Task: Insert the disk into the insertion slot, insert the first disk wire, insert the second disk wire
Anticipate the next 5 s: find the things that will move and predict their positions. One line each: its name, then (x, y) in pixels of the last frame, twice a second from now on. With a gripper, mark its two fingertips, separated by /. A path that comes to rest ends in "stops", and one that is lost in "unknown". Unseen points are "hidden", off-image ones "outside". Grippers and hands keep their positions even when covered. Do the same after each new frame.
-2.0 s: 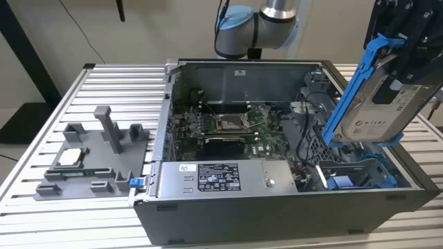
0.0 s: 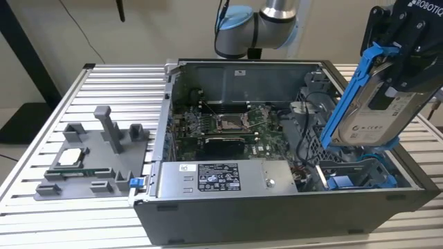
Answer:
hard disk in blue caddy: (379, 102) (376, 106) (374, 110) (374, 112) (375, 115) (376, 117) (377, 119) (377, 119) (378, 122) (379, 125) (380, 129)
gripper: (370, 101)/(370, 101) (367, 106)/(367, 106) (365, 108)/(365, 108) (366, 111)/(366, 111) (368, 114)/(368, 114) (369, 116)/(369, 116) (369, 116)/(369, 116) (369, 117)/(369, 117) (370, 119)/(370, 119) (372, 122)/(372, 122) (375, 125)/(375, 125)

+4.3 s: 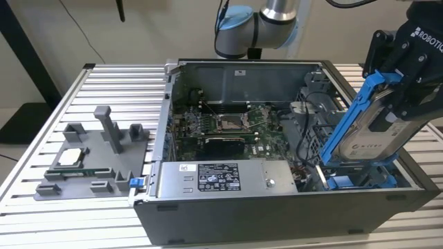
hard disk in blue caddy: (379, 124) (380, 128) (380, 132) (378, 135) (377, 137) (377, 138) (376, 139) (376, 140) (375, 141) (375, 142) (373, 144)
gripper: (371, 121)/(371, 121) (374, 124)/(374, 124) (375, 128)/(375, 128) (373, 132)/(373, 132) (372, 133)/(372, 133) (371, 133)/(371, 133) (371, 134)/(371, 134) (370, 135)/(370, 135) (369, 135)/(369, 135) stops

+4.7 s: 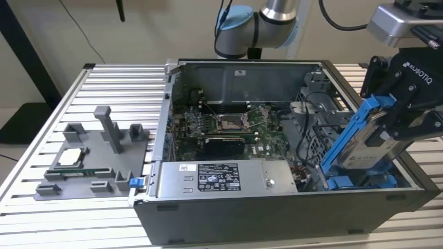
hard disk in blue caddy: (374, 142) (373, 145) (371, 148) (369, 151) (368, 153) (367, 154) (357, 166) (345, 181) (343, 185) stops
gripper: (368, 136)/(368, 136) (366, 138)/(366, 138) (364, 141)/(364, 141) (361, 144)/(361, 144) (359, 147)/(359, 147) (359, 147)/(359, 147) (351, 122)/(380, 166) (352, 121)/(381, 165) (355, 115)/(385, 159) (353, 110)/(382, 152) (348, 105)/(375, 145)

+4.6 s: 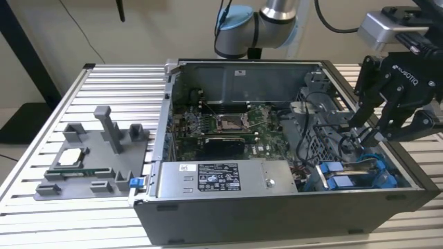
gripper: (352, 109)/(380, 150) (347, 104)/(374, 144) (343, 104)/(368, 142) (346, 126)/(346, 126) (345, 126)/(345, 126) (344, 126)/(344, 126) (344, 126)/(344, 126) (344, 126)/(344, 126) (344, 126)/(344, 126) (346, 129)/(346, 129) (349, 134)/(349, 134)

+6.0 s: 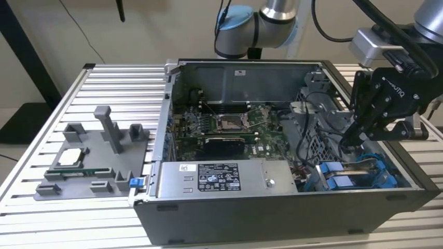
black disk wire: (329, 131) (329, 132) (330, 133) (332, 135) (335, 137) (338, 137) (340, 138) stops
gripper: (352, 140)/(352, 140) (352, 140)/(352, 140) (354, 144)/(354, 144) (356, 147)/(356, 147) (361, 151)/(361, 151) (367, 153)/(367, 153) (369, 154)/(369, 154) stops

